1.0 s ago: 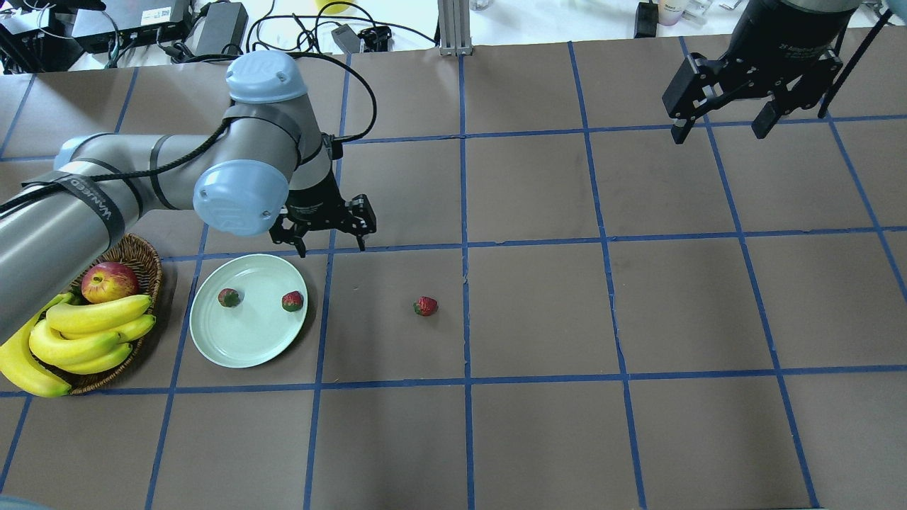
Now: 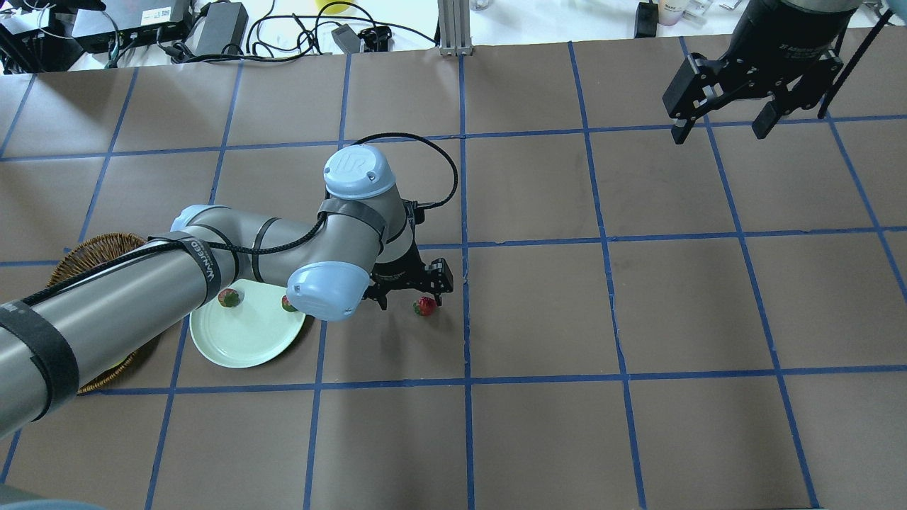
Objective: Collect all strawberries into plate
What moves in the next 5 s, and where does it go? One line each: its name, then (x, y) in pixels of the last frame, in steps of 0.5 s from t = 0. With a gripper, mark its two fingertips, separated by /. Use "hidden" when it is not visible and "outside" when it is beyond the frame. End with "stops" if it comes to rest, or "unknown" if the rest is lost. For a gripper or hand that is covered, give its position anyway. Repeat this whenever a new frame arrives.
red strawberry: (425, 306) (425, 306) (388, 284) (346, 260) (306, 257) (270, 281) (252, 288) (251, 277) stops
robot's left gripper: (387, 304)/(437, 299) (402, 308)/(441, 302) (414, 302)/(434, 299) (370, 260)/(389, 256) (273, 256)/(293, 254) (242, 283)/(263, 283) (222, 274)/(267, 273) (203, 207)/(262, 207) (249, 172)/(313, 167) (253, 181)/(321, 175) (232, 186)/(303, 182)

